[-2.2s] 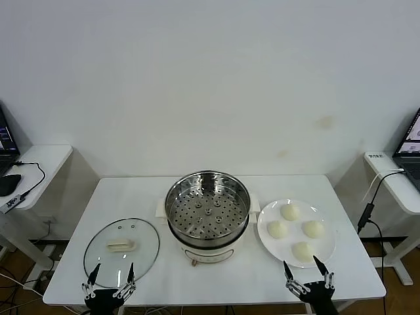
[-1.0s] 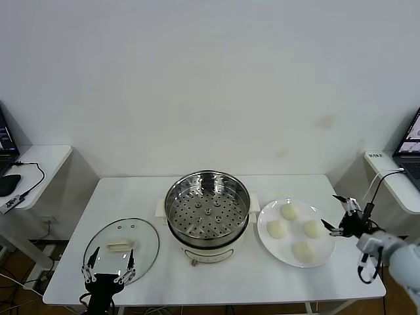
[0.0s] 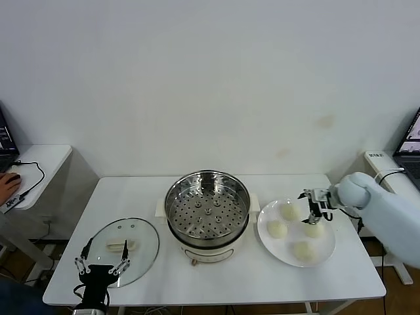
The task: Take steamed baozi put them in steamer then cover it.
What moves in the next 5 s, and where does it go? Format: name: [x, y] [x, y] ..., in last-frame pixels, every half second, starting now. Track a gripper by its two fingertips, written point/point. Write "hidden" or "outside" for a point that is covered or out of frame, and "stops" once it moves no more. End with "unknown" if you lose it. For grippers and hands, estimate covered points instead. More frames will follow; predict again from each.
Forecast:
white baozi: [290, 211] [290, 211] [290, 211] [289, 205] [289, 195] [283, 182] [249, 156] [214, 177] [206, 188] stops
robot's left gripper: [92, 237]/[126, 239] [86, 237]/[121, 238] [84, 237]/[119, 238] [83, 237]/[118, 239] [82, 237]/[117, 238] [85, 239]/[119, 240] [81, 236]/[116, 238] [76, 232]/[111, 233] [74, 230]/[110, 231] [73, 229]/[110, 230] [73, 224]/[110, 225]
robot's right gripper: [296, 200]/[299, 221] [291, 202]/[295, 222] [289, 202]/[293, 222] [290, 205]/[293, 220] [291, 197]/[293, 211] [277, 162]/[281, 177] [233, 154]/[240, 170] [204, 177]/[217, 189] [198, 188]/[212, 196] [196, 184]/[216, 194] [207, 165]/[225, 183]

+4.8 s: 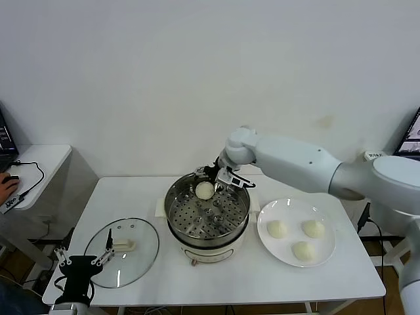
white baozi: [277, 229] [277, 229] [277, 229] [277, 229] [277, 229] [277, 228] [277, 222] [281, 200] [256, 176] [213, 182] [190, 197]
robot's left gripper: [74, 226]/[111, 227] [72, 220]/[109, 222] [72, 215]/[109, 218] [70, 214]/[106, 218] [69, 217]/[105, 220] [69, 218]/[106, 221] [69, 216]/[106, 219] [72, 215]/[108, 219] [71, 212]/[108, 216] [65, 209]/[103, 213] [66, 208]/[104, 211]
robot's right gripper: [197, 177]/[217, 190] [240, 164]/[252, 187] [283, 194]/[289, 218] [287, 214]/[292, 237] [277, 218]/[283, 240] [276, 219]/[279, 238] [278, 216]/[281, 232] [284, 186]/[287, 203] [250, 163]/[252, 183] [205, 179]/[207, 198] [187, 194]/[187, 213]

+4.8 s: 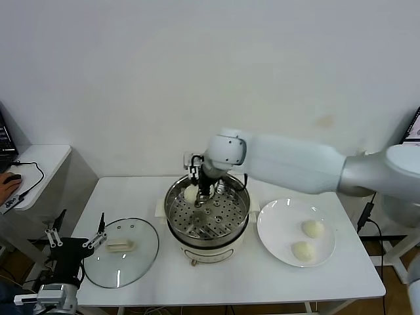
white baozi: [193, 194] [186, 203] [183, 207] stops
white baozi: [303, 251] [303, 251] [303, 251] [303, 251] [303, 251] [303, 251] [303, 251] [302, 247] [305, 237] [294, 206] [257, 182]
robot's left gripper: [65, 208]/[103, 211] [65, 209]/[103, 212] [68, 206]/[106, 210] [72, 206]/[109, 210] [75, 209]/[111, 214] [76, 213]/[112, 217] [74, 213]/[110, 218] [74, 213]/[110, 218] [74, 211]/[110, 216] [73, 209]/[110, 213] [69, 207]/[106, 211]
robot's right gripper: [193, 189]/[193, 208] [185, 196]/[185, 216] [196, 183]/[197, 206] [254, 177]/[260, 202] [301, 214]/[307, 239] [310, 234]/[317, 259] [302, 237]/[309, 261] [300, 239]/[304, 257] [305, 232]/[309, 249] [296, 193]/[299, 211] [252, 167]/[257, 186]

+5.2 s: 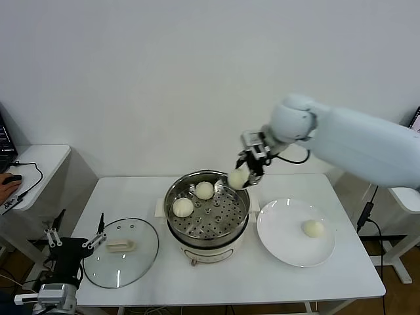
white baozi: [238, 179] [212, 203] [201, 219] stops
white baozi: [313, 228] [313, 228] [313, 228] [313, 228] [313, 228] [313, 228] [313, 228] [313, 228] [313, 228] [312, 226] [317, 219]
robot's left gripper: [65, 208]/[103, 212] [57, 208]/[97, 210] [55, 209]/[95, 211] [58, 208]/[97, 210] [57, 204]/[97, 207] [70, 200]/[108, 205] [75, 202]/[111, 208] stops
robot's right gripper: [232, 173]/[238, 191] [200, 201]/[212, 216] [193, 217]/[209, 229] [193, 214]/[214, 230] [211, 192]/[228, 213] [272, 189]/[278, 215] [306, 211]/[309, 235] [315, 215]/[317, 237] [315, 216]/[316, 238] [314, 220]/[314, 236] [319, 212]/[319, 227]

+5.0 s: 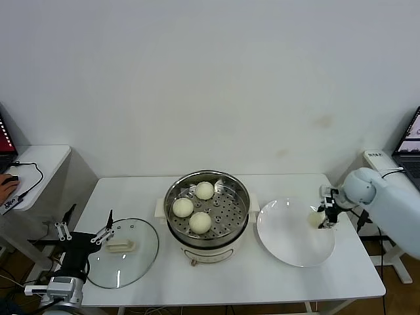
white baozi: [317, 219] [294, 182] [248, 182] [226, 196] [226, 205] stops
robot's left gripper: [76, 203]/[112, 209] [75, 203]/[112, 208] [74, 203]/[111, 208] [73, 203]/[110, 208] [74, 203]/[111, 208] [75, 203]/[112, 207] [80, 207]/[116, 210] [80, 210]/[114, 216] [95, 226]/[111, 242] [109, 236]/[114, 253] [112, 231]/[116, 248]
robot's right gripper: [319, 212]/[319, 227] [294, 175]/[294, 192] [247, 174]/[247, 192] [230, 191]/[229, 207] [231, 191]/[229, 213] [230, 174]/[225, 198] [239, 148]/[222, 169] [298, 150]/[272, 159] [360, 191]/[329, 190] [374, 210]/[341, 207] [375, 217]/[341, 214]

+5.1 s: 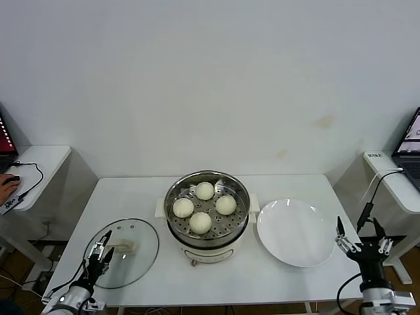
glass lid with cream handle: [121, 253] [121, 253] [121, 253] [118, 251] [121, 232] [125, 213] [135, 198] [173, 198] [204, 200] [207, 204] [207, 205]
robot's left gripper: [112, 230]/[116, 247] [115, 224]/[119, 240] [117, 219]/[122, 235] [118, 224]/[120, 230] [106, 216]/[107, 217] [89, 184]/[90, 185] [127, 168]/[128, 170] [177, 164]/[177, 166] [204, 170]/[205, 172] [207, 177]/[207, 179] [207, 179]/[207, 181]
robot's right gripper: [374, 218]/[340, 215] [368, 222]/[335, 219] [363, 223]/[330, 221] [358, 221]/[326, 219] [353, 217]/[321, 217] [352, 220]/[319, 220] [344, 221]/[313, 223] [337, 223]/[306, 226] [333, 225]/[303, 228] [330, 225]/[300, 228] [328, 225]/[299, 229]

